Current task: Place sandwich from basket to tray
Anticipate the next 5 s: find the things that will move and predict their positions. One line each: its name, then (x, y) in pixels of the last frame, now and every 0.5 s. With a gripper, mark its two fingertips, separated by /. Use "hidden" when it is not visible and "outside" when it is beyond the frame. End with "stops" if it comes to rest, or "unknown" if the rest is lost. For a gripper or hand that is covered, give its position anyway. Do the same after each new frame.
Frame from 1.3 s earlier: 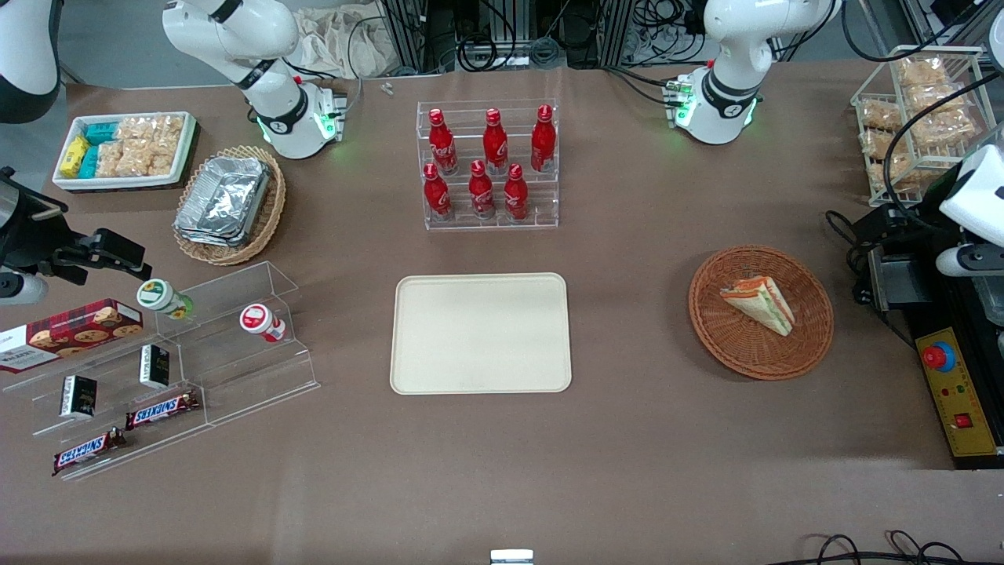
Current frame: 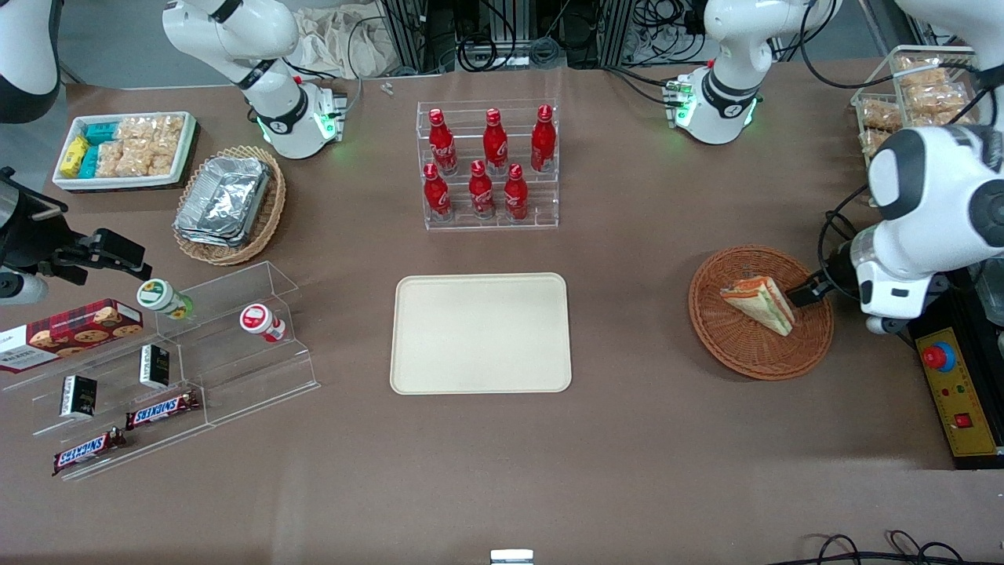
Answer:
triangular sandwich: (759, 303) (759, 303) (759, 303) (759, 303) (759, 303) (759, 303) (759, 303) (760, 301) (772, 293) (727, 299) (630, 318)
gripper: (793, 297)/(828, 268) (768, 293)/(796, 263) (764, 303)/(790, 273) (777, 301)/(803, 269) (759, 310)/(784, 279) (765, 315)/(788, 283) (758, 313)/(782, 281) (751, 310)/(769, 286) (781, 286)/(792, 277) (722, 280)/(733, 279) (618, 296)/(628, 297)

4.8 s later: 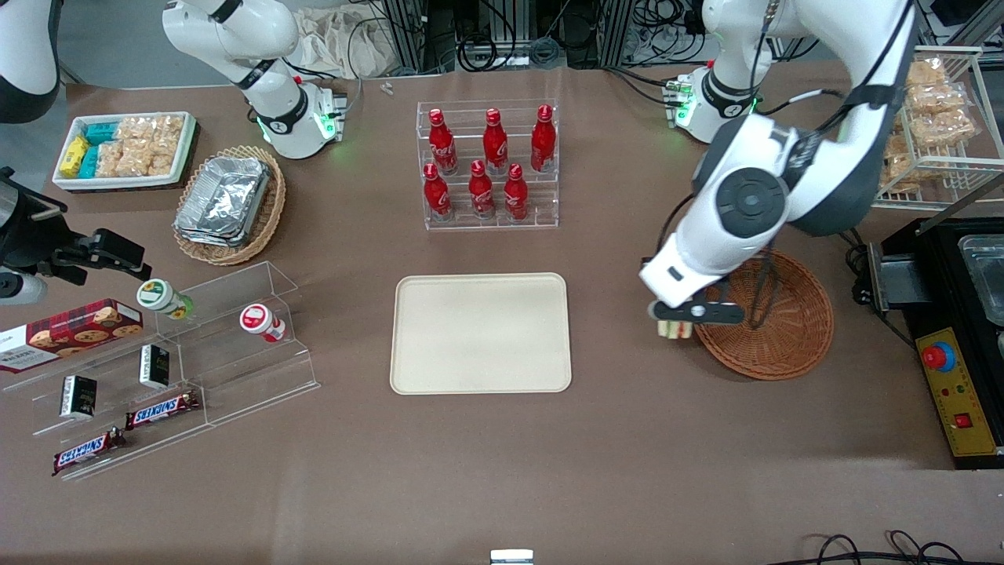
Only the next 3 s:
triangular sandwich: (676, 309) (583, 328) (546, 322) stops
gripper: (666, 283)/(676, 284) (579, 306)/(588, 308) (543, 305)/(552, 307) (544, 314)/(569, 316) (604, 316)/(654, 313) (756, 294)/(816, 287) (844, 254)/(911, 248)

